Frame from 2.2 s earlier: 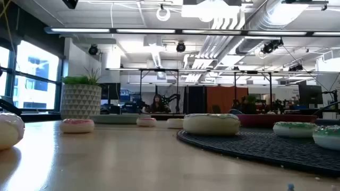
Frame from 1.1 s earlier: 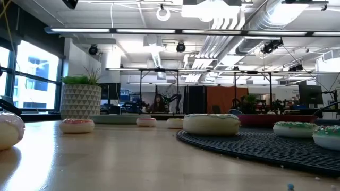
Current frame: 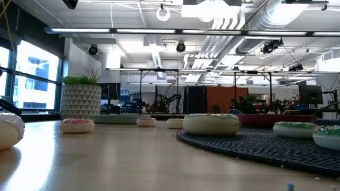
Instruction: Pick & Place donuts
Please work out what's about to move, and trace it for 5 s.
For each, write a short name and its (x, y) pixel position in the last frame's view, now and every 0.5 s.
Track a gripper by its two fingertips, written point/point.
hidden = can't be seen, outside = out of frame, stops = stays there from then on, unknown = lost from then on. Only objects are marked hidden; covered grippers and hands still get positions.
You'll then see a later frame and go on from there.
large white iced donut: hidden hidden hidden hidden hidden hidden hidden hidden (267, 81) (267, 91) (267, 106)
robot's left gripper: outside outside (103, 14)/(101, 10) (112, 18)/(109, 10) (113, 16)/(111, 8) stops
robot's right gripper: outside outside outside (267, 29)/(261, 34) outside outside outside outside (299, 91)/(297, 91) (258, 97)/(258, 97) (263, 116)/(263, 115)

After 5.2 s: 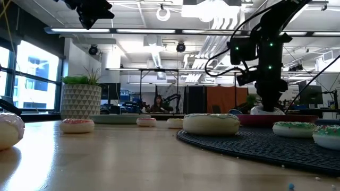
large white iced donut: (267, 112) (264, 115) (261, 117) stops
large striped donut: (211, 125) (211, 125) (211, 125) (212, 125) (212, 125) (208, 118) (234, 86) (244, 87) (249, 98) (254, 109) (256, 111)
robot's right gripper: (267, 118)/(267, 117) (258, 104)/(257, 102) (249, 101)/(246, 101) (202, 72)/(195, 77) (211, 114)/(205, 116) (206, 123)/(202, 124) (227, 78)/(227, 78) (259, 101)/(259, 101) (254, 112)/(255, 112) (254, 113)/(255, 112) (251, 99)/(253, 99)

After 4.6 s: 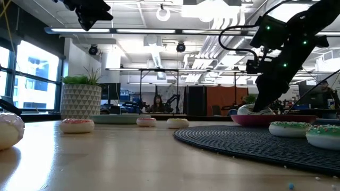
large pink iced donut: (2, 131) (2, 131) (2, 131) (2, 131) (2, 131) (4, 131) (6, 131) (79, 83) (169, 23) (180, 18) (179, 20)
robot's left gripper: (112, 19)/(110, 11) (111, 23)/(107, 14) (114, 36)/(110, 28) (107, 38)/(101, 28) (51, 59)/(29, 45) (28, 97)/outside (17, 132)/outside (48, 117)/(35, 113) (172, 38)/(171, 31) (181, 35)/(181, 28) (180, 35)/(179, 29)
robot's right gripper: (253, 113)/(255, 111) (251, 98)/(252, 97) (256, 115)/(258, 111) (246, 97)/(247, 97) (243, 89)/(241, 91) (232, 78)/(230, 82) (229, 78)/(228, 81) (216, 49)/(207, 49) (225, 23)/(209, 18) (212, 12)/(200, 3) (192, 22)/(183, 11)

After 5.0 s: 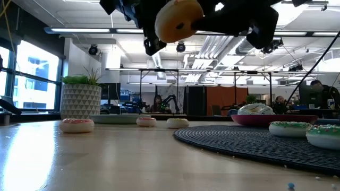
large pink iced donut: (179, 20) (180, 21) (186, 38) (238, 69) (291, 80) (292, 98) (299, 109) (300, 112) stops
robot's left gripper: (180, 35)/(179, 29) (180, 36)/(180, 30) (182, 48)/(183, 33) (175, 32)/(176, 22) (173, 31)/(173, 21) (173, 31)/(173, 22) (173, 31)/(173, 22) (172, 31)/(173, 22) (172, 32)/(172, 22) (159, 36)/(158, 26) (127, 20)/(123, 9)
robot's right gripper: (192, 22)/(183, 11) (190, 14)/(186, 8) (195, 30)/(193, 28) (242, 66)/(241, 65) (285, 70)/(285, 70) (288, 91)/(288, 90) (296, 106)/(296, 104) (298, 117)/(296, 109) (293, 110)/(289, 102) (258, 80)/(255, 76) (217, 67)/(209, 69)

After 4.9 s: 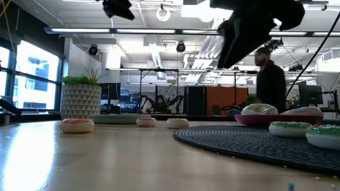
small yellow iced donut: (177, 124) (177, 124) (177, 123) (177, 120) (174, 119) (172, 119) (171, 119) (158, 102) (132, 87) (123, 105) (125, 111)
robot's left gripper: (133, 19)/(130, 9) (123, 24)/(120, 14) (124, 24)/(121, 14) (124, 24)/(120, 14) (124, 24)/(120, 14) (121, 26)/(118, 15) (122, 25)/(119, 15) (120, 26)/(118, 17) (109, 14)/(109, 7) (106, 14)/(106, 6) (105, 15)/(105, 7)
robot's right gripper: (225, 68)/(219, 68) (184, 70)/(181, 74) (172, 107)/(172, 107) (174, 126)/(173, 125) (166, 117)/(166, 117) (163, 115)/(164, 114) (166, 128)/(166, 126) (164, 125)/(165, 124) (116, 82)/(121, 82) (119, 113)/(124, 112) (119, 114)/(126, 111)

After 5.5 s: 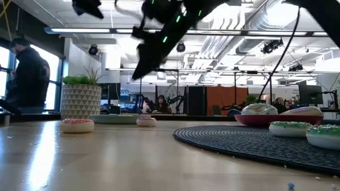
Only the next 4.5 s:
small red sprinkled donut: (77, 126) (77, 126) (77, 126) (85, 119) (105, 101) (107, 110) (109, 116) stops
robot's left gripper: (103, 18)/(100, 7) (91, 69)/(81, 54) (87, 115)/(75, 113) (86, 122)/(82, 122) (111, 94)/(111, 94) (105, 110)/(105, 110) (107, 108)/(110, 109) (123, 92)/(126, 93) (133, 80)/(137, 80) (132, 80)/(136, 81)
robot's right gripper: (132, 78)/(136, 77) (173, 40)/(174, 41) (172, 41)/(173, 42) (172, 41)/(173, 42) (172, 41)/(173, 42) (171, 41)/(173, 42) (162, 48)/(164, 50) (154, 84)/(157, 84) (144, 109)/(147, 108) (147, 125)/(150, 123)

